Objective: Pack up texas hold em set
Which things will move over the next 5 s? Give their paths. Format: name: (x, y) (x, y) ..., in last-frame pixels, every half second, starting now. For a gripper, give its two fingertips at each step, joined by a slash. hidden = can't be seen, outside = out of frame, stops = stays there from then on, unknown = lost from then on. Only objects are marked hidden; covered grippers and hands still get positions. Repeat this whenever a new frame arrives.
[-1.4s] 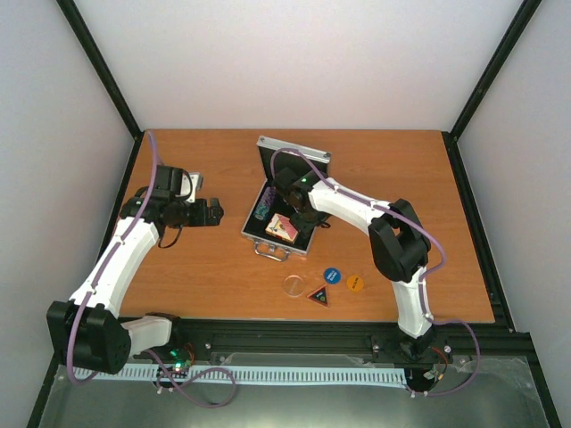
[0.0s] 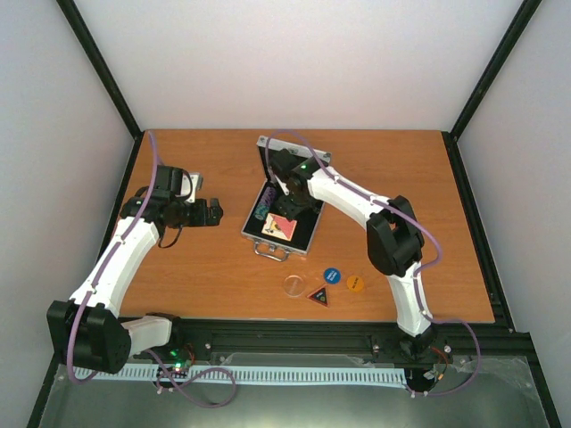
robot's left gripper: (191, 214)/(222, 212) (191, 214)/(222, 212) (190, 214)/(222, 212) (190, 214)/(222, 212) (191, 206)/(222, 204) (192, 208)/(224, 206) (191, 200)/(222, 199) (190, 200)/(222, 198) (191, 203)/(222, 202) stops
robot's right gripper: (289, 214)/(308, 200) (272, 217)/(284, 209) (273, 228)/(284, 221) (275, 221)/(293, 208) (312, 227)/(342, 216) (321, 262)/(351, 250) (280, 278)/(304, 258) (280, 292)/(303, 271) (284, 298)/(304, 279) (285, 302)/(304, 282) (284, 298)/(299, 282)

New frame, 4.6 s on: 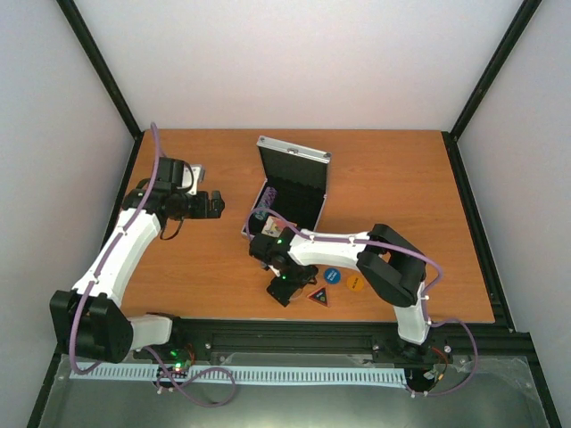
aluminum poker case: (287, 198) (287, 198) (287, 198) (287, 198) (288, 197) (288, 195) (288, 194) (288, 192) (289, 191) (291, 188) (293, 184)
red and white card deck: (279, 229) (279, 229) hidden (279, 229) (279, 229) (279, 229) (280, 228) (281, 225) (281, 224) (284, 221) (286, 218)
clear round dealer button: (294, 287) (293, 289) (287, 273) hidden hidden (288, 202) (288, 201) (287, 198) (287, 198) hidden hidden
robot's right gripper: (284, 302)/(305, 281) (284, 297)/(299, 282) (279, 280)/(295, 265) (280, 223)/(298, 213) (273, 205)/(290, 197) (278, 202)/(295, 194) (277, 206)/(299, 196) (273, 201)/(300, 190) (279, 196)/(303, 190) (286, 192)/(306, 191) (283, 198)/(305, 196)

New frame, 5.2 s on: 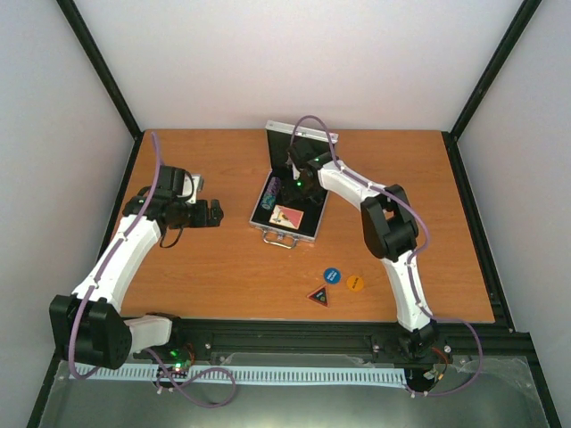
red and black triangular marker: (319, 296) (319, 296) (319, 296) (319, 296) (319, 296) (319, 296) (318, 296) (314, 280) (307, 250) (302, 219) (297, 198)
robot's right gripper: (283, 199)/(305, 196) (280, 206)/(302, 200) (303, 233)/(333, 224) (306, 283)/(335, 269) (303, 300)/(331, 285) (304, 306)/(332, 292) (305, 301)/(324, 291) (299, 288)/(319, 278) (293, 231)/(313, 225) (283, 202)/(302, 197) (287, 195)/(305, 190)

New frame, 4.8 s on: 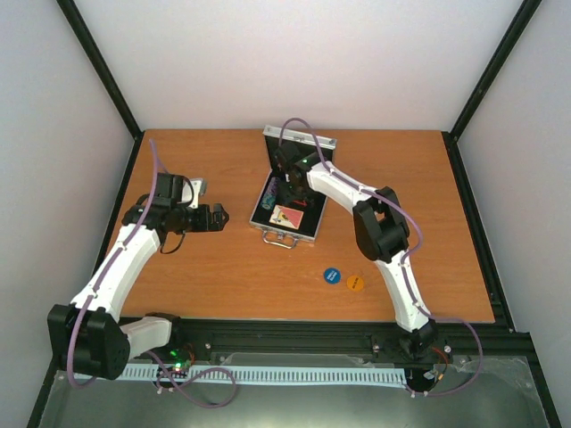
blue round button: (332, 276) (332, 276) (332, 276) (332, 276) hidden hidden hidden hidden (323, 258) (310, 238) (298, 217)
robot's right gripper: (286, 199)/(304, 194) (286, 192)/(303, 188) (280, 189)/(304, 184) (281, 189)/(307, 185) (301, 223)/(328, 216) (317, 285)/(342, 274) (317, 282)/(342, 272) (324, 280)/(338, 274) (312, 254)/(326, 249) (291, 216)/(304, 211) (284, 212)/(299, 206)

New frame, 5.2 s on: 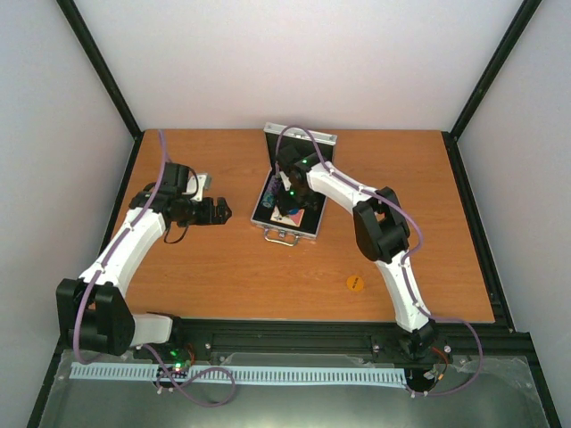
orange round button: (355, 283) (355, 283) (355, 283) (355, 283) (355, 283) (357, 283) hidden hidden (304, 222) stops
robot's right gripper: (281, 214)/(302, 206) (296, 213)/(322, 204) (335, 267)/(364, 261) (341, 281)/(368, 279) (347, 284)/(367, 284) (347, 283)/(364, 283) (317, 226)/(332, 225) (290, 198)/(304, 197) (295, 223)/(317, 220) (289, 218)/(311, 215) (292, 223)/(314, 219)

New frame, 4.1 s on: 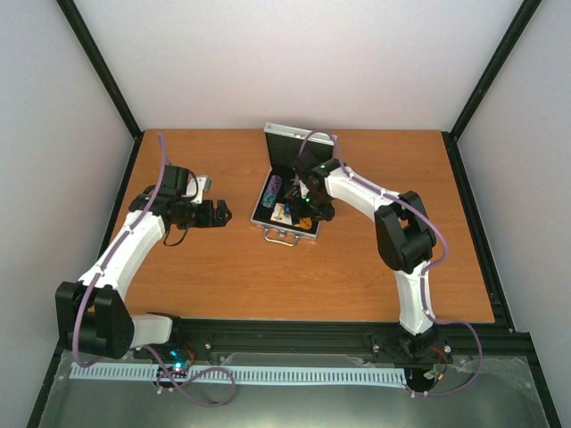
orange round button: (304, 222) (304, 223) (304, 223) (306, 222) (308, 221) (310, 213) hidden hidden (288, 196) stops
robot's right gripper: (293, 223)/(316, 220) (289, 220)/(311, 217) (292, 224)/(312, 220) (294, 223)/(307, 220) (302, 219)/(309, 218) (312, 214)/(313, 214) (305, 189)/(305, 189) (286, 193)/(287, 193) (286, 192)/(289, 191) (286, 190)/(299, 188) (286, 191)/(301, 188)

